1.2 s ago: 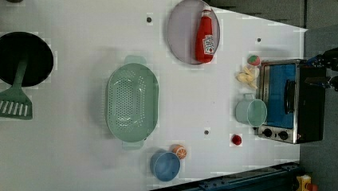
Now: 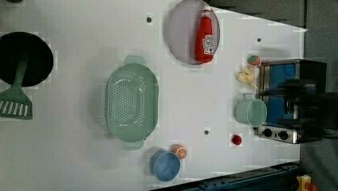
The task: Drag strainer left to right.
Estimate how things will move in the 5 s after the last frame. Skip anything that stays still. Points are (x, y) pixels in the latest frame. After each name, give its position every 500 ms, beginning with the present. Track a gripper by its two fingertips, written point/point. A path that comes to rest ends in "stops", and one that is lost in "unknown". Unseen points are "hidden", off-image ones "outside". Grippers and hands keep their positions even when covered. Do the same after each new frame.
green oval strainer: (132, 102) (132, 102) (132, 102) (137, 103) (146, 104) (154, 101) (172, 96) (187, 93) (203, 95) (218, 98) (227, 99)
black robot gripper: (261, 93)/(274, 122) (163, 118)/(180, 143) (141, 96)/(149, 124) (140, 96)/(143, 121) (144, 94)/(147, 118) (153, 88)/(155, 112) (170, 85)/(170, 108) (186, 84)/(186, 106) (203, 86)/(203, 108) (219, 89)/(219, 110) (227, 90)/(229, 111)

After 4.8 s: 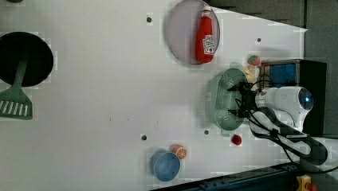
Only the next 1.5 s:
black robot gripper: (227, 90)/(228, 110) (228, 91)/(232, 111) (249, 93)/(261, 114) outside

